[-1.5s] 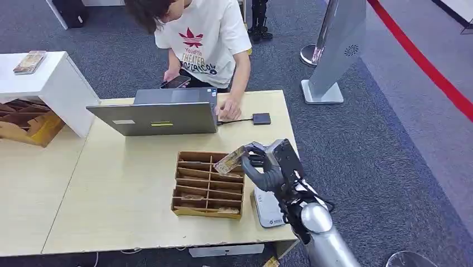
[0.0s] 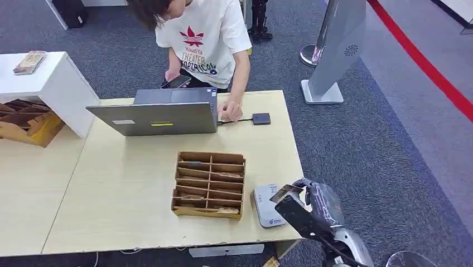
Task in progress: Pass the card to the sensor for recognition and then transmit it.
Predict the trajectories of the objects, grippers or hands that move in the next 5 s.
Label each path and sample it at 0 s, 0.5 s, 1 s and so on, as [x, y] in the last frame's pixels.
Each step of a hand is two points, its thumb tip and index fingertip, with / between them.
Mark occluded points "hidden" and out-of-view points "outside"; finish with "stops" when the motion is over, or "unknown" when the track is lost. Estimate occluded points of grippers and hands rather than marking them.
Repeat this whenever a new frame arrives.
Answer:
yellow printed card: [286, 194] [284, 190] [278, 192] [271, 193] [265, 188] [269, 178] [274, 168] [278, 163] [278, 161] [274, 152] [242, 124]
robot hand: [290, 198]/[294, 186] [286, 192]/[289, 181] [281, 191]/[283, 179] [273, 189]/[274, 176] [269, 185]/[270, 175] [273, 178]/[275, 168] [280, 169]/[282, 159] [284, 165]/[287, 155] [284, 162]/[287, 153] [280, 154]/[283, 145] [250, 124]/[247, 114]

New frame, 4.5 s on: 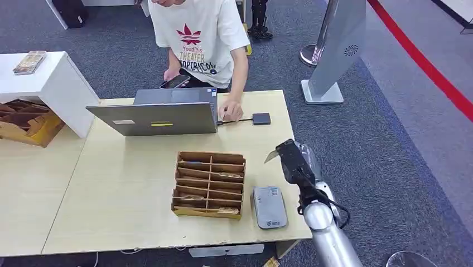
yellow printed card: [276, 154] [245, 126] [225, 99] [224, 87] [211, 74] [219, 88] [231, 111] [231, 113] stops
robot hand: [282, 156]/[285, 147] [252, 126]/[249, 116] [233, 96]/[235, 85] [229, 87]/[233, 74] [216, 98]/[230, 65] [203, 124]/[217, 84] [204, 169]/[215, 121] [212, 191]/[219, 139] [215, 187]/[217, 146] [217, 187]/[215, 158] [219, 186]/[216, 168]
human hand on the right: [220, 113]/[224, 119] [220, 109]/[225, 115] [213, 80]/[219, 87] [216, 89]/[210, 97] [207, 76]/[203, 85] [216, 88]/[216, 96] [224, 108]/[231, 116] [224, 109]/[233, 119] [225, 109]/[236, 119] [226, 109]/[238, 118] [227, 110]/[239, 118]

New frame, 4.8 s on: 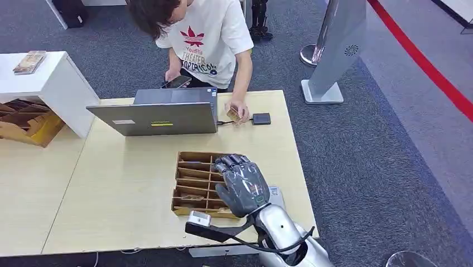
yellow printed card: hidden hidden hidden hidden hidden hidden hidden hidden [238, 175] [233, 166] [228, 157]
robot hand: [218, 187]/[214, 166] [222, 184]/[219, 173] [222, 190]/[213, 152] [218, 188]/[215, 165] [222, 187]/[218, 167] [226, 186]/[222, 170] [230, 184]/[226, 170] [233, 182]/[230, 169] [236, 179]/[234, 167] [233, 169]/[233, 158] [229, 158]/[231, 149]

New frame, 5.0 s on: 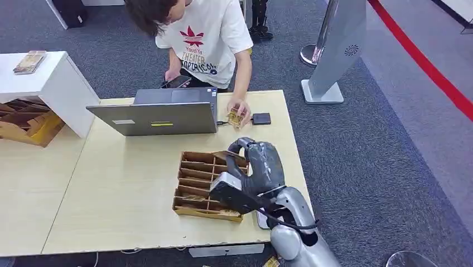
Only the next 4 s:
yellow printed card: [228, 157] [286, 126] [274, 122] [221, 91] hidden hidden hidden [241, 114] [231, 113]
robot hand: [229, 158]/[231, 149] [293, 131]/[299, 122] [280, 126]/[283, 117] [222, 94]/[225, 83] [215, 102]/[217, 83] [207, 110]/[209, 83] [199, 117]/[202, 83] [153, 176]/[149, 136] [168, 230]/[156, 214]
human hand on the right: [228, 111]/[240, 114] [228, 108]/[240, 113] [227, 107]/[236, 111] [228, 105]/[238, 111] [227, 101]/[236, 107] [226, 97]/[234, 103] [225, 92]/[232, 99] [234, 111]/[239, 119] [225, 111]/[231, 118]

